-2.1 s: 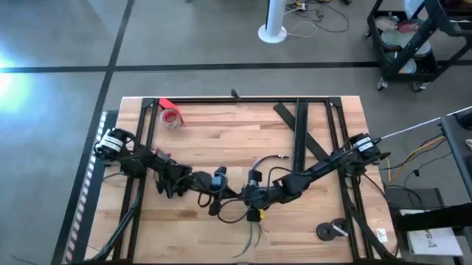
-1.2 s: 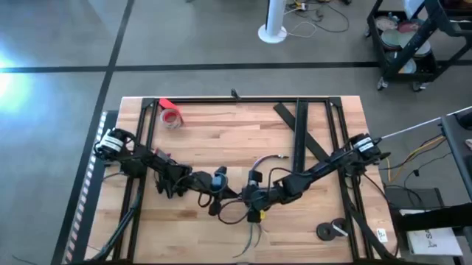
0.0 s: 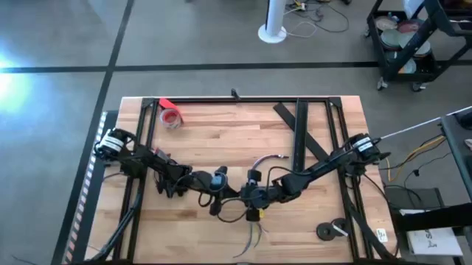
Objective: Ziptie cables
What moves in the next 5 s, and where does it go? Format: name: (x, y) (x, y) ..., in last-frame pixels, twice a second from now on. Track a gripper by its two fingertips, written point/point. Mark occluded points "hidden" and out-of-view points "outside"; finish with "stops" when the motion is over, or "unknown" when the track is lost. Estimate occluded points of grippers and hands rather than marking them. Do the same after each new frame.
multicolored wire bundle: (254, 201) (255, 201) (255, 201) (257, 202) (259, 204) stops
black zip tie: (229, 197) (229, 197) (229, 197) (229, 201) (231, 207) (232, 214) (232, 216) stops
left gripper: (241, 195)/(241, 197) (240, 195)/(240, 197) (238, 196)/(238, 197) (233, 196)/(233, 198) (226, 197)/(226, 199) (220, 197)/(219, 200) (239, 206)/(238, 211) (254, 212)/(254, 220) (255, 217)/(255, 219) stops
right gripper: (244, 194)/(244, 197) (244, 195)/(244, 198) (244, 196)/(244, 199) (247, 200)/(247, 203) (251, 206)/(251, 209) (255, 213)/(255, 215) (257, 216)/(257, 218) stops

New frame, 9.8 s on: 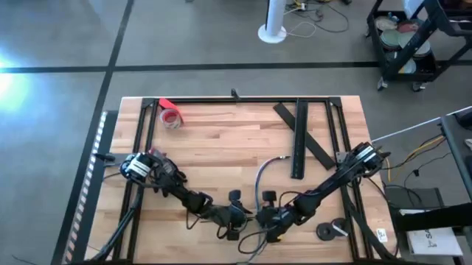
multicolored wire bundle: (260, 206) (260, 206) (260, 206) (263, 206) (265, 206) (265, 206) (265, 206) (264, 206) (257, 205) (254, 205) (249, 203)
black zip tie: (229, 219) (229, 219) (229, 219) (234, 219) (236, 222) (237, 221) (237, 221) (236, 220) (227, 220) (223, 220) (218, 213)
left gripper: (253, 213)/(253, 219) (257, 216)/(257, 220) (257, 216)/(257, 219) (250, 218)/(250, 220) (248, 221)/(247, 223) (259, 216)/(259, 225) (264, 219)/(264, 222) (263, 218)/(263, 220) (250, 216)/(250, 217) (246, 216)/(246, 217) (240, 209)/(240, 211)
right gripper: (255, 216)/(255, 219) (256, 215)/(256, 218) (256, 215)/(256, 218) (261, 217)/(261, 220) (263, 218)/(263, 221) (263, 218)/(263, 221) (263, 218)/(263, 221) (263, 216)/(263, 221) (266, 214)/(267, 223) (265, 213)/(266, 222) (271, 188)/(269, 199)

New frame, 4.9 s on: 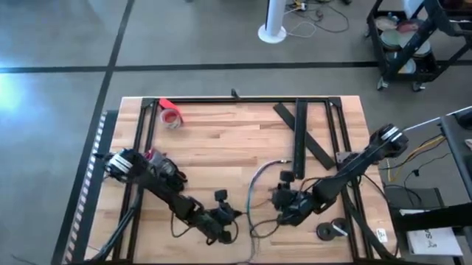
multicolored wire bundle: (251, 205) (244, 198) (229, 191) (240, 188) (247, 197) (244, 199) (244, 204) (243, 205) (243, 203) (243, 201) (245, 198)
black zip tie: (221, 218) (206, 196) (198, 174) (206, 177) (210, 184) stops
black slotted cable duct: (299, 139) (299, 139) (299, 139) (299, 139) (299, 139) (287, 142) (257, 162) (252, 169) stops
left gripper: (243, 213)/(243, 214) (229, 194)/(229, 196) (222, 169)/(222, 171) (229, 170)/(229, 172) (233, 180)/(233, 182) stops
right gripper: (270, 191)/(268, 202) (274, 180)/(271, 190) (281, 172)/(278, 181) (281, 156)/(280, 166) (291, 149)/(305, 150) (285, 149)/(295, 146) (271, 158)/(269, 169) (265, 165)/(263, 178) (259, 182)/(256, 196) (256, 195)/(254, 204) (263, 193)/(261, 196)

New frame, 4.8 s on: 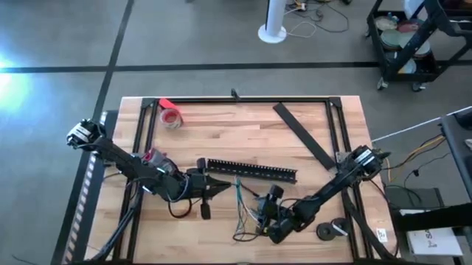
multicolored wire bundle: (244, 201) (246, 194) (247, 187) (249, 180) (251, 176) (255, 179) (261, 178) (262, 176) (259, 175) (252, 173) (246, 173)
black zip tie: (209, 187) (210, 185) (210, 182) (210, 180) (204, 185) (210, 188) (215, 192) (216, 194) (217, 197) (217, 200) (217, 202)
left gripper: (232, 183)/(232, 185) (230, 179)/(230, 181) (228, 175)/(228, 177) (226, 171)/(226, 173) (229, 166)/(229, 169) (237, 171)/(237, 173) (241, 169)/(241, 172) (239, 169)/(239, 171) (235, 169)/(235, 172) (231, 171)/(231, 174) (223, 171)/(225, 176)
right gripper: (259, 196)/(257, 199) (269, 190)/(267, 193) (279, 184)/(278, 186) (288, 177)/(288, 180) (295, 175)/(294, 178) (296, 176)/(295, 179) (295, 177)/(294, 180) (288, 177)/(288, 182) (273, 174)/(272, 183) (256, 170)/(255, 179) (247, 169)/(245, 177)

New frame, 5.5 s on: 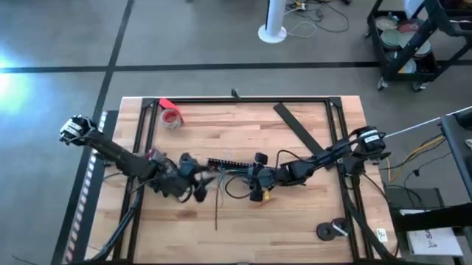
black zip tie: (217, 201) (217, 202) (217, 202) (214, 202) (211, 202) (213, 202) (214, 203) (213, 203) (212, 201) (209, 187) (205, 175)
left gripper: (211, 167)/(216, 177) (226, 199)/(229, 209) (231, 191)/(234, 196) (226, 174)/(230, 179) (225, 161)/(229, 167) (218, 165)/(223, 173) (218, 182)/(222, 189) (216, 182)/(220, 188) (218, 185)/(220, 187) (215, 174)/(217, 176) (213, 160)/(215, 163)

